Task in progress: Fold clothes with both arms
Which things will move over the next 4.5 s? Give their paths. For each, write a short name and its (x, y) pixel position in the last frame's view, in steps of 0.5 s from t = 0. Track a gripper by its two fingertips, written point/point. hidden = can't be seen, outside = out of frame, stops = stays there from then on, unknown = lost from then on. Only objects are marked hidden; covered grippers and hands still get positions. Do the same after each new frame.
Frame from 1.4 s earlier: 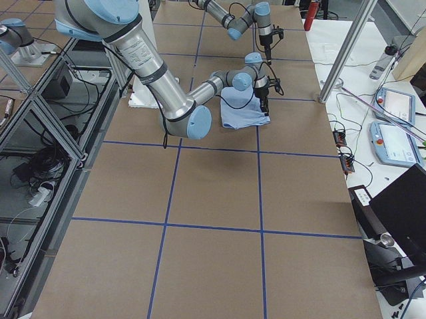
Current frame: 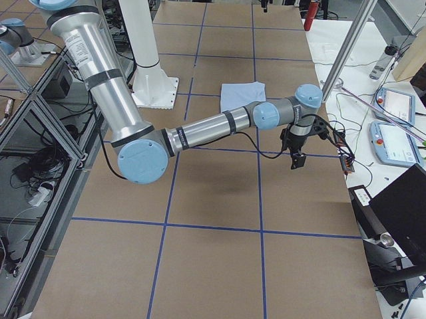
robot's left gripper: (270, 3)/(265, 11) outside outside outside outside stops
robot's right gripper: (283, 153)/(292, 170) (253, 195)/(258, 217) (237, 211)/(239, 236) (237, 212)/(239, 237) (237, 211)/(239, 236) (237, 210)/(239, 235) (237, 209)/(239, 234) (237, 209)/(239, 234) (236, 212)/(239, 237) (238, 213)/(240, 237)

